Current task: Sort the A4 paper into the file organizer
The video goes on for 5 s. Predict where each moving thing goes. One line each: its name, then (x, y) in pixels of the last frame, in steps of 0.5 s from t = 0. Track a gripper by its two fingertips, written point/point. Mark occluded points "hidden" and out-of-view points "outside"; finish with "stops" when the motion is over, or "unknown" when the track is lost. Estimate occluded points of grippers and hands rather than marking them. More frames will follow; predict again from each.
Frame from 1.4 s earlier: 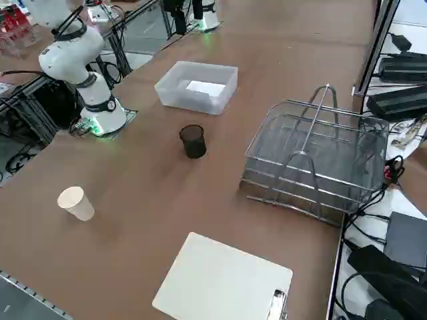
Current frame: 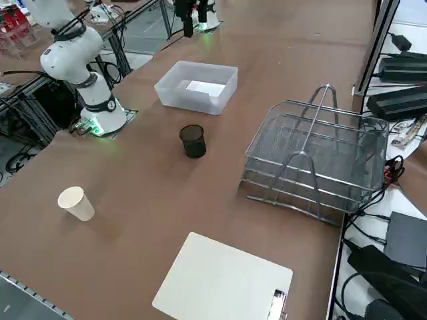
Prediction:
gripper: (188, 36)/(203, 22) (193, 49)/(205, 36) (188, 61)/(198, 49) (192, 70)/(201, 58) (189, 79)/(197, 69) (188, 87)/(196, 77) (189, 92)/(196, 83) (188, 94)/(194, 86) (187, 94)/(193, 87) stops

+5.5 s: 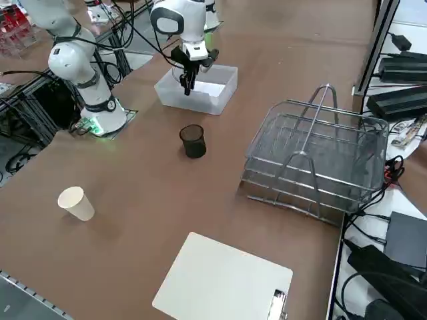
white A4 paper sheet: (203, 89) (203, 89) (203, 89) (203, 88) (203, 87) (206, 80) (209, 72) (215, 72) (223, 80) (230, 79) (250, 69)
gripper: (188, 94)/(191, 90) (188, 94)/(191, 90) (187, 93)/(189, 91) (187, 91)/(188, 91) (189, 88)/(189, 88) (192, 72)/(192, 71) (199, 57)/(199, 57) (202, 50)/(202, 49) (206, 45)/(206, 44) (216, 36)/(216, 35) (236, 10)/(237, 9)

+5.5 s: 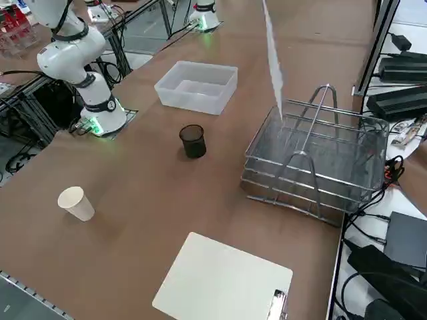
white A4 paper sheet: (274, 57) (289, 67) (290, 78) (287, 90) (284, 98) (281, 95) (277, 99) (275, 111) (272, 123) (269, 131) (267, 135)
gripper: outside (276, 5)/(276, 4) (274, 25)/(274, 24) (276, 38)/(276, 38) (274, 49)/(275, 49) (266, 61)/(267, 61) (246, 78)/(247, 77) (236, 91)/(237, 90) (229, 102)/(229, 101) (221, 111)/(222, 110) (225, 109)/(226, 109)

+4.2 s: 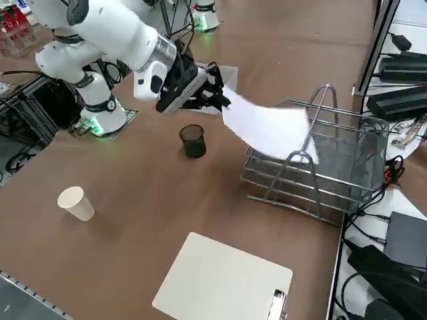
white A4 paper sheet: (270, 129) (268, 133) (270, 135) (276, 136) (283, 136) (290, 136) (298, 135) (293, 138) (296, 140) (300, 141) (300, 143)
gripper: (225, 107)/(225, 106) (221, 111)/(222, 111) (229, 110)/(230, 110) (236, 111)/(237, 111) (245, 108)/(246, 107) (255, 110)/(255, 110) (256, 112)/(256, 112) (252, 116)/(253, 116) (253, 122)/(253, 122) (258, 121)/(258, 120) (258, 120)/(258, 120)

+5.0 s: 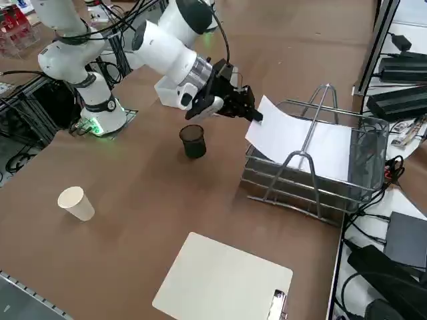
white A4 paper sheet: (300, 143) (301, 144) (303, 145) (304, 145) (305, 146) stops
gripper: (258, 120)/(258, 120) (257, 125)/(258, 125) (258, 129)/(258, 129) (261, 127)/(261, 127) (261, 130)/(262, 130) (258, 131)/(269, 126) (252, 125)/(274, 112) (249, 110)/(272, 92) (227, 101)/(250, 79) (207, 86)/(231, 63) (198, 71)/(218, 50)

